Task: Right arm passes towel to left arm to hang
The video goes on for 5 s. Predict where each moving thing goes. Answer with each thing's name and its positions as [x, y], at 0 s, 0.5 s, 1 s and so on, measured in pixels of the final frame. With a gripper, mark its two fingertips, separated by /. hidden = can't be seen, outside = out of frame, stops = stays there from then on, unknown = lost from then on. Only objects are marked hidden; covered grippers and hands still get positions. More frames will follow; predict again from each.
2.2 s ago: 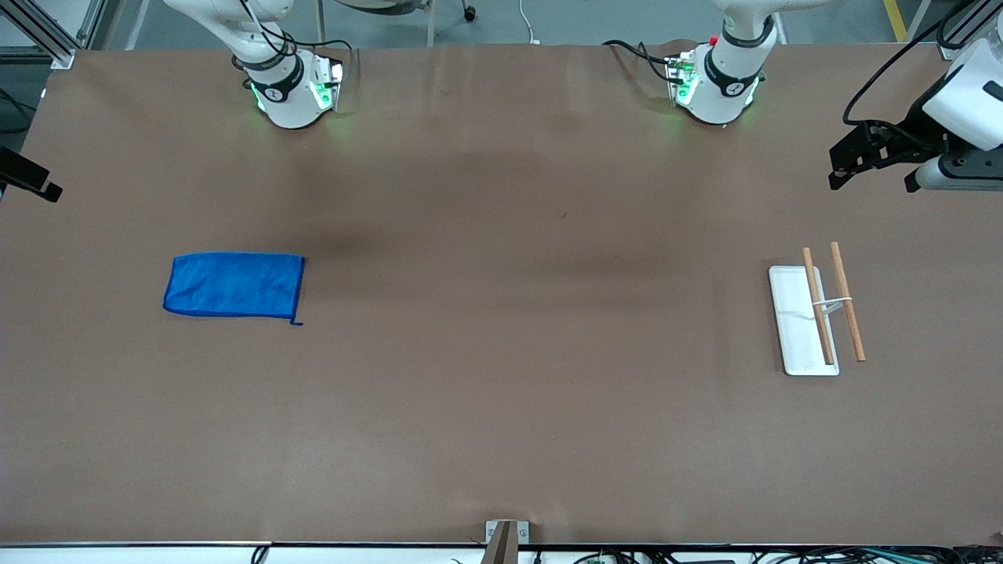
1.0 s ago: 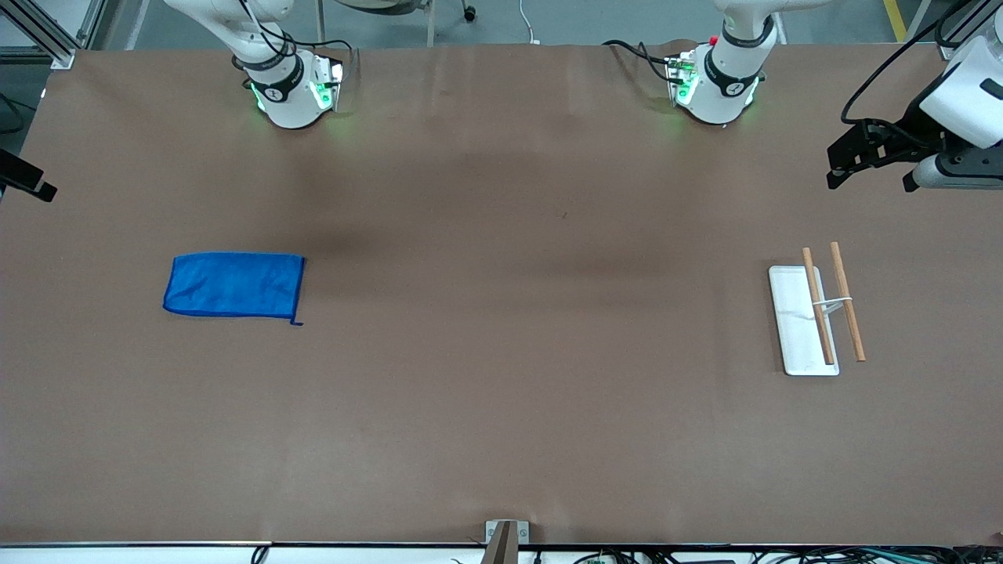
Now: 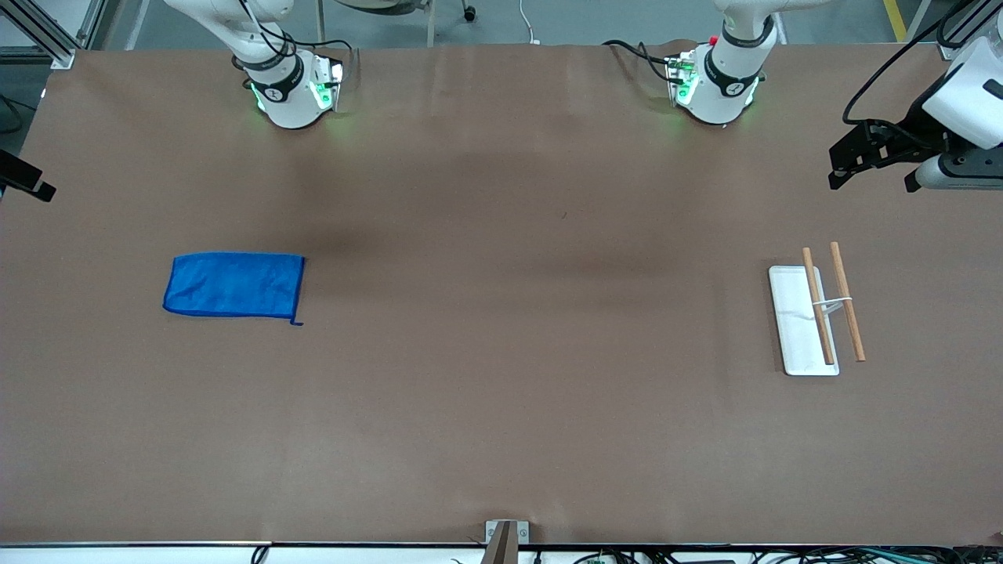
blue towel: [235, 285] [235, 285] [235, 285] [235, 285] [235, 284] [249, 283] [293, 282] [337, 281] [392, 274] [482, 247] [529, 227]
robot's left gripper: [832, 185]/[903, 187] [833, 186]/[903, 188] [833, 186]/[903, 188] [833, 186]/[903, 188] [833, 186]/[904, 188] [833, 186]/[904, 188] [832, 186]/[902, 188] [759, 207]/[811, 219] [617, 286]/[644, 289] [554, 304]/[562, 302] [545, 272]/[543, 269]
robot's right gripper: outside/[50, 195] [61, 218]/[113, 228] [165, 263]/[208, 268] [198, 279]/[234, 281] [213, 281]/[234, 282] [218, 273]/[220, 273] [174, 267]/[177, 267] [258, 277]/[261, 277] [380, 262]/[382, 262] [487, 238]/[488, 237] [527, 210]/[528, 210]

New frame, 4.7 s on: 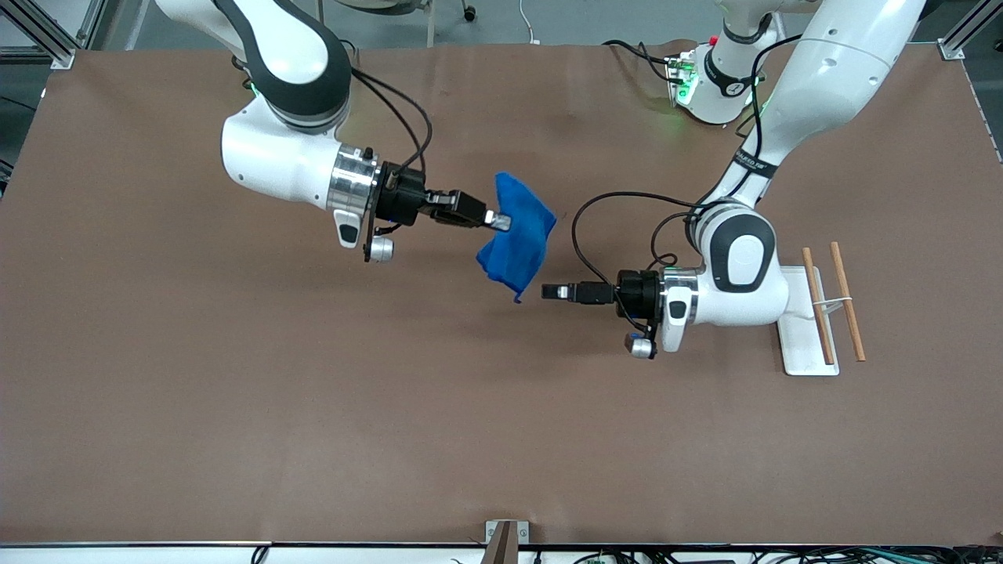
blue towel: [517, 237] [537, 221] [540, 223] [543, 226] [547, 234] [551, 299] [634, 321] [687, 325] [734, 312] [772, 295] [807, 299]
robot's left gripper: [542, 293]/[546, 291] [550, 264]/[545, 260] [569, 251]/[558, 247] [560, 246]/[557, 245] [569, 255]/[569, 254] [588, 284]/[588, 284] [647, 314]/[647, 313] [707, 322]/[707, 321] [755, 297]/[756, 296] [837, 276]/[839, 275] [879, 281]/[881, 280]
robot's right gripper: [507, 224]/[508, 224] [531, 208]/[532, 207] [531, 210]/[532, 209] [531, 210]/[532, 209] [528, 215]/[530, 214] [444, 271]/[464, 267] [326, 299]/[358, 296] [196, 290]/[238, 290] [63, 240]/[118, 244] [9, 190]/[66, 203] [4, 193]/[61, 207]

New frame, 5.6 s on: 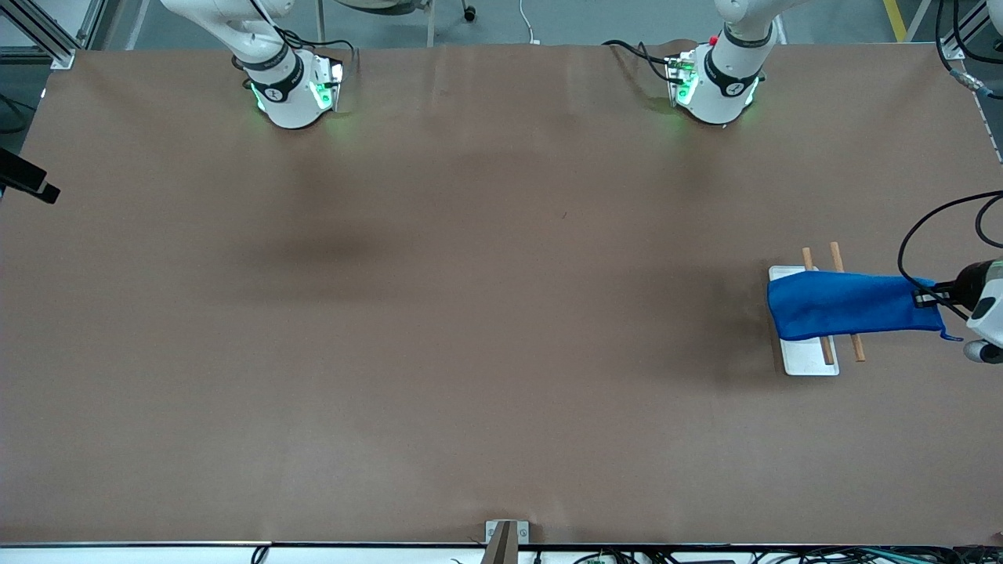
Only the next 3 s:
blue towel: [849, 304] [852, 305] [840, 306] [827, 306] [818, 306] stops
robot's left gripper: [920, 294]/[922, 294] [932, 308]/[934, 307] [918, 311]/[946, 309] [939, 324]/[1001, 321] [909, 283]/[981, 276] [901, 233]/[976, 227] [862, 180]/[935, 178]

